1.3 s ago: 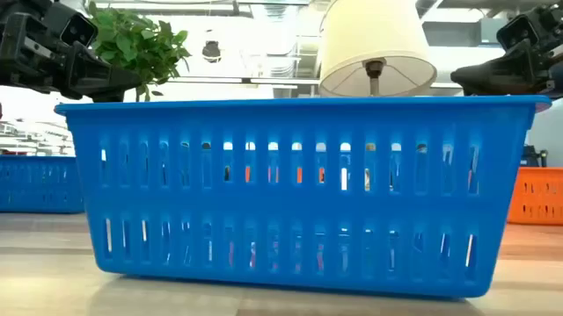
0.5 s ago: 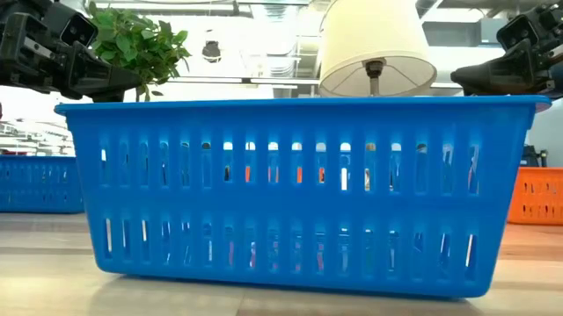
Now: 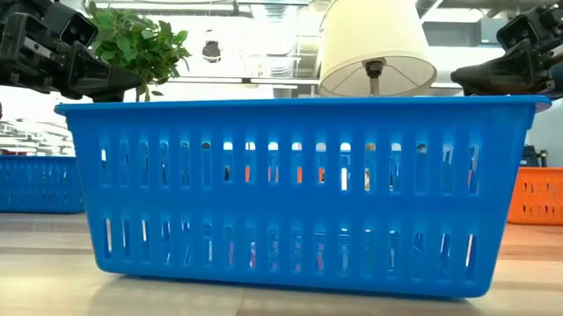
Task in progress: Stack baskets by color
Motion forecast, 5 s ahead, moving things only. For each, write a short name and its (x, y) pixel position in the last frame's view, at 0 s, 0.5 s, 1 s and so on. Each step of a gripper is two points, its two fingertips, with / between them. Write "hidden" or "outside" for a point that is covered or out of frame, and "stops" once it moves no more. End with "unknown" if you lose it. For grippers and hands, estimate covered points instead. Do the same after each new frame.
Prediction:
blue plastic basket: (51, 184) (51, 184) (51, 184) (51, 184) (51, 184) (51, 184) (51, 184) (51, 184) (58, 175) (138, 128) (230, 85)
robot's left gripper: (141, 83)/(141, 83) (141, 83)/(141, 83) (141, 83)/(141, 83) (143, 84)/(143, 84) (148, 26)/(148, 26) (136, 49)/(136, 49) (119, 144)/(107, 137) (115, 179)/(103, 182) (105, 194)/(103, 195) (204, 87)/(204, 87) (280, 91)/(280, 91)
robot's right gripper: (457, 78)/(451, 82) (457, 78)/(451, 82) (457, 78)/(451, 82) (457, 77)/(451, 81) (453, 19)/(448, 26) outside (387, 17)/(379, 34) (387, 21)/(378, 41) (389, 25)/(380, 44) (397, 29)/(390, 47) (399, 29)/(394, 46)

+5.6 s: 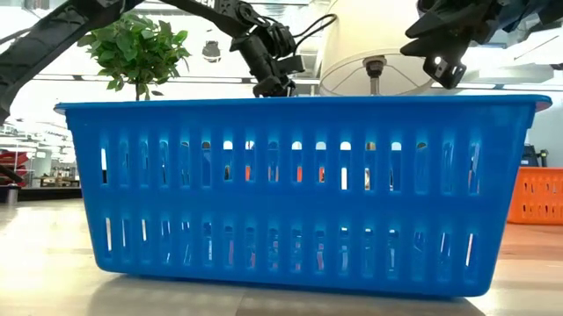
robot's left gripper: (295, 120)/(295, 120) (291, 137)/(291, 137) (291, 140)/(289, 140) (271, 118)/(270, 112) (257, 42)/(254, 35) outside (90, 21)/(88, 17) (131, 101)/(112, 82) (121, 119)/(88, 100) outside outside
robot's right gripper: (406, 35)/(402, 52) (406, 37)/(402, 54) (406, 37)/(402, 54) (407, 37)/(402, 54) (409, 40)/(404, 57) (414, 37)/(407, 53) (404, 40)/(396, 55) (501, 96)/(484, 115) outside/(540, 126) outside/(539, 130) (533, 118)/(501, 130)

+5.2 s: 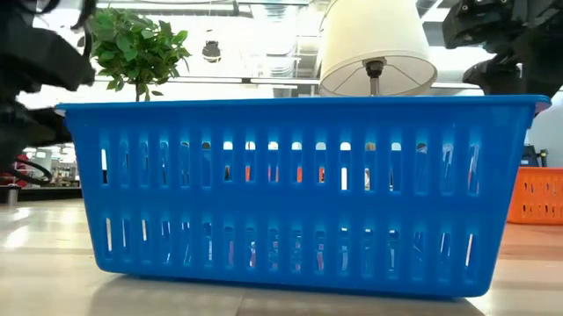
orange plastic basket: hidden hidden hidden (215, 61) (273, 105) (268, 135) (268, 149) (267, 167) (267, 171) stops
robot's left gripper: outside outside (91, 74)/(91, 74) (271, 69)/(271, 69) (299, 119)/(299, 119) (296, 134)/(296, 134) (293, 136)/(292, 133) (295, 125)/(292, 117) (237, 117)/(235, 104) (208, 80)/(203, 65) (191, 102)/(188, 86)
robot's right gripper: (524, 119)/(495, 131) (503, 125)/(478, 133) (501, 79)/(486, 102) (497, 70)/(485, 97) (504, 69)/(492, 95) (498, 70)/(486, 95) (498, 71)/(486, 95) (499, 71)/(486, 95) (497, 70)/(484, 95) (533, 72)/(513, 100) (556, 106)/(516, 122)

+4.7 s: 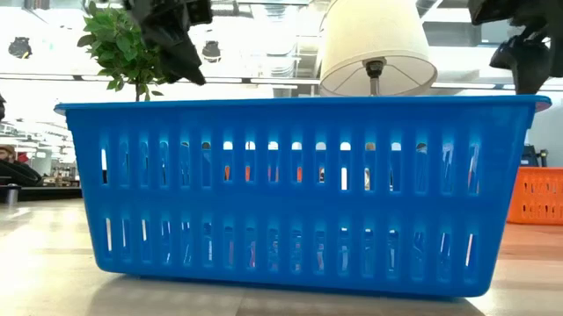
orange plastic basket: (540, 196) (540, 196) (540, 196) (530, 178) (405, 77) (312, 56) (287, 86) (279, 116) (280, 126) (276, 145) (268, 153)
robot's left gripper: (204, 82)/(199, 66) (192, 104)/(188, 88) (190, 101)/(185, 85) (189, 101)/(183, 83) (195, 69)/(187, 49) (208, 26)/(201, 7) stops
robot's right gripper: (555, 76)/(522, 101) (560, 132)/(517, 140) outside/(557, 200) (549, 187)/(548, 187) (410, 68)/(409, 68) (331, 87)/(330, 86) (308, 126)/(307, 126) (318, 142)/(316, 140) (321, 143)/(316, 140) (325, 145)/(309, 136) (316, 138)/(295, 125)

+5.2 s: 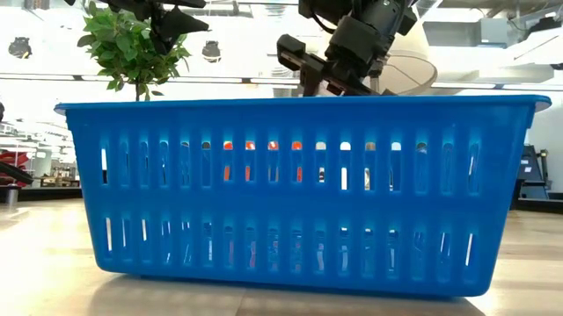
orange plastic basket: (268, 153) (268, 153) (267, 154) (267, 160) (267, 166) stops
black plastic basket: hidden hidden hidden hidden hidden hidden hidden hidden hidden (243, 77) (251, 61)
robot's left gripper: (208, 27)/(205, 8) (208, 27)/(205, 8) (208, 27)/(205, 8) (208, 29)/(204, 10) (192, 59)/(189, 44) (170, 142)/(180, 135) (165, 181)/(179, 179) (168, 188)/(170, 188) (212, 111)/(213, 111) (210, 75)/(210, 75) (221, 60)/(221, 60)
robot's right gripper: (314, 137)/(296, 126) (309, 134)/(308, 133) (318, 141)/(302, 133) (336, 122)/(314, 114) (422, 90)/(419, 99) (494, 98)/(493, 106) (499, 95)/(499, 104) (499, 93)/(497, 102) (475, 70)/(470, 82) (365, 8)/(354, 13) (327, 10)/(309, 18)

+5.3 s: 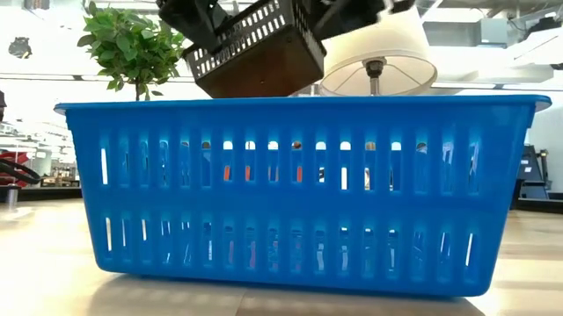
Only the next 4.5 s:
black plastic basket: (256, 52) (275, 51) (348, 70) (449, 114) hidden hidden hidden hidden hidden hidden
robot's left gripper: (217, 51)/(217, 51) (223, 47)/(223, 47) (253, 47)/(240, 35) (212, 35)/(207, 16) (212, 37)/(211, 15) (218, 32)/(217, 11) stops
robot's right gripper: (319, 37)/(295, 43) (319, 42)/(316, 43) (390, 62)/(390, 62) (495, 103)/(495, 103) (489, 120)/(489, 120) (496, 150)/(496, 150) (480, 151)/(479, 151) (484, 154)/(484, 154) (488, 158)/(484, 159) (494, 159)/(485, 159)

